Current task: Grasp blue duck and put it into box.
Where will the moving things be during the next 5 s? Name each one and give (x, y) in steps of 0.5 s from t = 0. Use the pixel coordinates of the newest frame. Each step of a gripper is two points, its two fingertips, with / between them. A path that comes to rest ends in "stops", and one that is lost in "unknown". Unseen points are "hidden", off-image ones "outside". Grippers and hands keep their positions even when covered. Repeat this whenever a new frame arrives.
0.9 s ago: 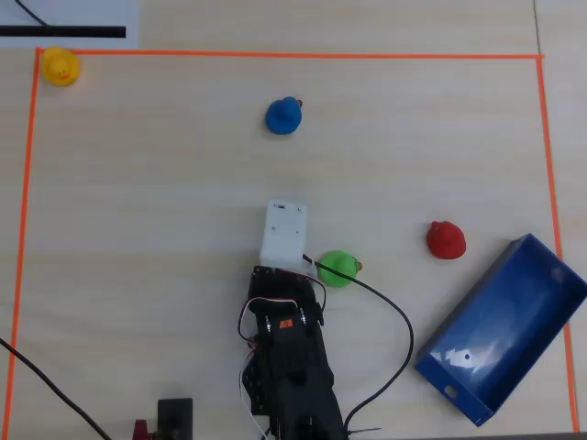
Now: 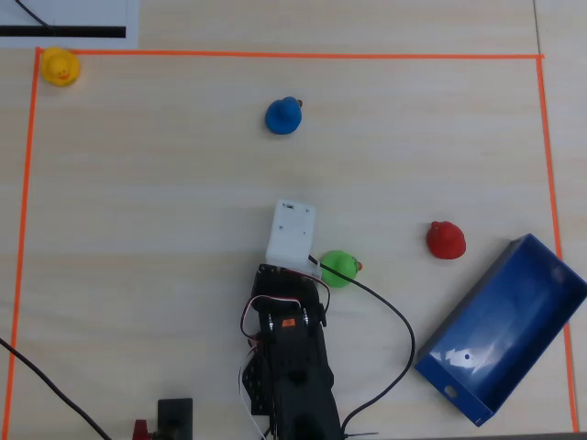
blue rubber duck: (283, 115) (283, 115) (283, 115) (283, 115) (283, 115) (291, 107) (377, 86) hidden hidden (500, 337) (501, 345)
gripper: (279, 271)/(279, 271) (280, 179)/(260, 174) (300, 97)/(271, 93) (305, 99)/(279, 95) (303, 109)/(278, 103) (300, 110)/(293, 108) (416, 100)/(411, 96) (528, 228)/(524, 222) (538, 305)/(535, 299) (516, 321)/(509, 308) (544, 289)/(537, 273)

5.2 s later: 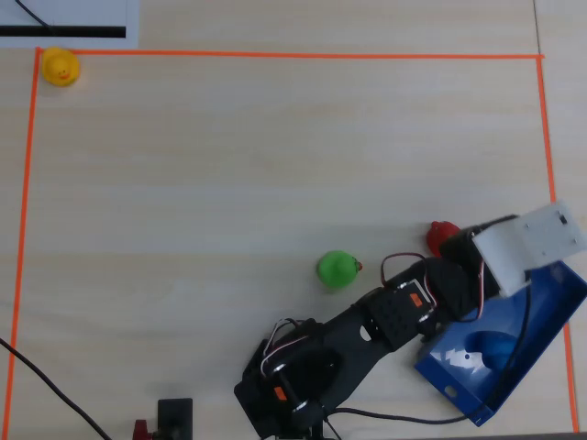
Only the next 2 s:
gripper: (537, 228)/(537, 228) (335, 137)/(335, 137) (255, 219)/(255, 219) (265, 268)/(265, 268) (269, 273)/(268, 273)

